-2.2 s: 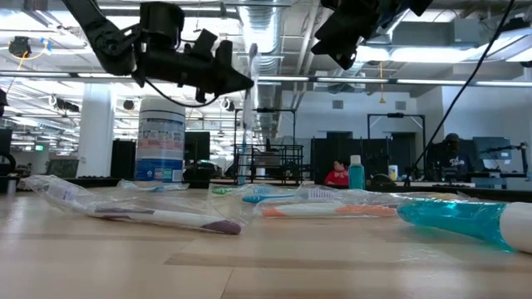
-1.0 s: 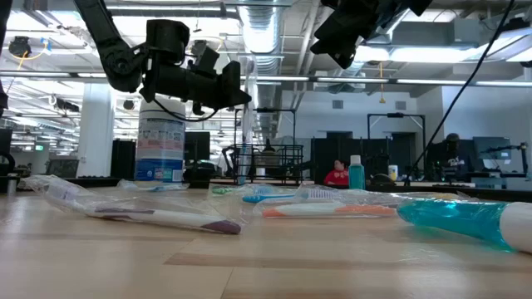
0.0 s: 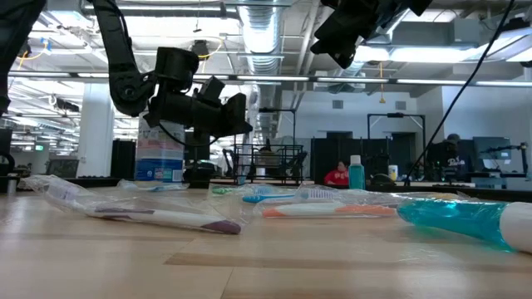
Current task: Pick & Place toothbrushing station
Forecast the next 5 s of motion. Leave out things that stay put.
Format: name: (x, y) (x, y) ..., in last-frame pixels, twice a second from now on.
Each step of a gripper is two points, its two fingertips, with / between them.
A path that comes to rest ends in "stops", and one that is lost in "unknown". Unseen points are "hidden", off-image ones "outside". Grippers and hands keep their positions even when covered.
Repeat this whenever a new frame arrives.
robot's left gripper: (249, 129)/(250, 129) (249, 129)/(251, 128) (249, 130)/(251, 129) (247, 130)/(253, 128) (244, 118)/(251, 115) (229, 120)/(235, 118) (219, 138)/(224, 136) (187, 164)/(193, 164) (159, 175)/(166, 177) (147, 163)/(153, 163) (139, 167)/(145, 168)

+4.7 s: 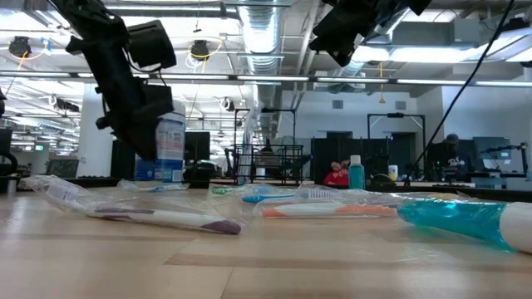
wrapped teal and white toothbrush: (154, 187) (154, 187) (154, 187) (158, 188) (171, 188) (171, 188) (173, 186) (183, 166) (198, 127) (202, 117) (206, 107)
robot's left gripper: (147, 159)/(153, 160) (138, 167)/(146, 169) (132, 177)/(142, 181) (127, 189)/(138, 193) (143, 189)/(153, 191) (145, 190)/(153, 191) (148, 191)/(151, 191) (163, 160)/(165, 159) (167, 123)/(168, 121) (176, 108)/(177, 106) (176, 108)/(177, 105)
robot's right gripper: (314, 35)/(310, 47) (314, 32)/(310, 45) (314, 32)/(310, 45) (315, 30)/(310, 43) (313, 28)/(308, 41) (313, 28)/(308, 41) (313, 28)/(308, 41) (312, 27)/(307, 39) (306, 18)/(300, 26) (269, 45)/(267, 44) (232, 75)/(232, 69)

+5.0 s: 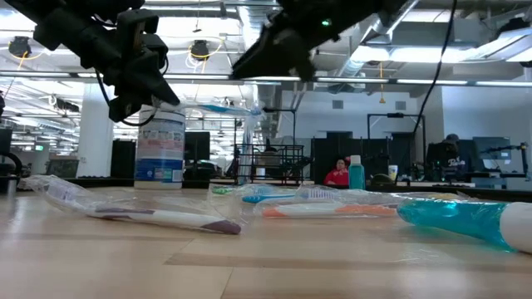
wrapped teal and white toothbrush: (206, 107) (206, 107) (207, 106) (207, 107) (208, 107) (214, 107) (233, 97) (260, 75) (269, 75) (274, 91) (285, 92)
robot's left gripper: (176, 108)/(177, 105) (176, 107)/(177, 105) (176, 106)/(177, 104) (177, 105)/(177, 103) (176, 107)/(178, 102) (182, 90)/(184, 81) (181, 70)/(182, 60) (182, 69)/(182, 60) (183, 67)/(183, 58) stops
robot's right gripper: (232, 75)/(232, 69) (209, 101)/(208, 84) (200, 118)/(199, 101) (201, 110)/(200, 108) (201, 110)/(201, 109) (202, 115)/(202, 114) (216, 89)/(216, 89) (248, 64)/(248, 63) (261, 60)/(262, 60) (267, 77)/(267, 77) (281, 82)/(281, 82)

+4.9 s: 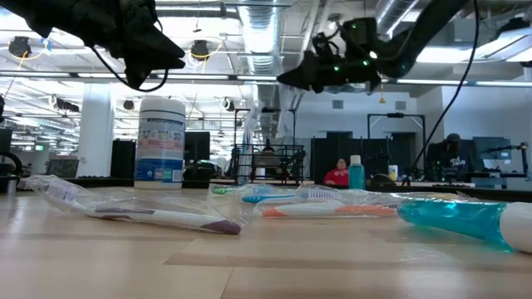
wrapped teal and white toothbrush: (284, 91) (289, 100) (293, 104) (291, 113) (289, 122) (288, 130) (286, 135) (285, 139) stops
robot's left gripper: (184, 65)/(184, 56) (187, 61)/(186, 53) (188, 58)/(188, 50) (189, 56)/(188, 48) stops
robot's right gripper: (278, 78)/(278, 78) (287, 89)/(287, 89) (288, 91)/(289, 91) (284, 110)/(285, 111) (284, 111)/(284, 111) (283, 111)/(284, 112) (282, 114)/(284, 118) (283, 109)/(288, 116) (295, 111)/(299, 119) (302, 114)/(304, 124) (316, 132)/(314, 141)

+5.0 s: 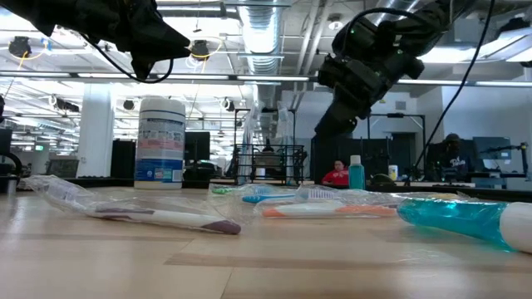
wrapped bright blue and white toothbrush: (305, 197) (305, 197) (305, 197) (305, 197) (305, 192) (296, 164) (268, 110) (257, 78) (240, 56) (219, 35) (214, 28)
robot's left gripper: (190, 53)/(189, 45) (190, 53)/(189, 45) (190, 53)/(189, 45) (190, 53)/(189, 45) (190, 53)/(189, 45) (187, 65)/(187, 57) (205, 46)/(204, 35) (222, 56)/(221, 43) (229, 54)/(228, 40) (237, 60)/(237, 46) (242, 40)/(241, 25)
robot's right gripper: (316, 132)/(314, 141) (333, 150)/(329, 152) (344, 160)/(338, 160) (338, 197)/(331, 192) (337, 197)/(336, 197) (327, 166)/(327, 165) (296, 108)/(296, 108) (292, 81)/(292, 81) (272, 57)/(272, 56) (267, 46)/(267, 46) (261, 39)/(261, 39)

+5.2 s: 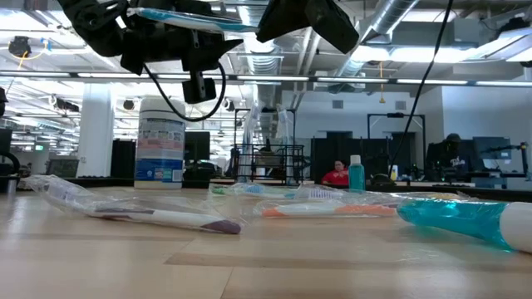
wrapped bright blue and white toothbrush: (211, 25) (208, 21) (208, 19) (208, 16) (206, 16) (205, 15) (204, 15) (207, 19) (214, 25) (228, 39) (247, 55)
robot's left gripper: (241, 40)/(240, 24) (238, 42)/(237, 26) (240, 40)/(238, 24) (237, 34)/(236, 18) (236, 31)/(236, 14) (233, 25)/(232, 8) (232, 22)/(232, 16) (232, 21)/(232, 19) (239, 27)/(238, 25) (252, 40)/(251, 38) (264, 49)/(264, 47)
robot's right gripper: (261, 38)/(261, 38) (258, 35)/(258, 35) (258, 33)/(258, 32) (257, 32)/(257, 31) (257, 31)/(257, 31) (255, 33)/(255, 33) (255, 33)/(255, 32) (257, 30)/(255, 23) (257, 20)/(252, 2) outside (296, 39)/(294, 29)

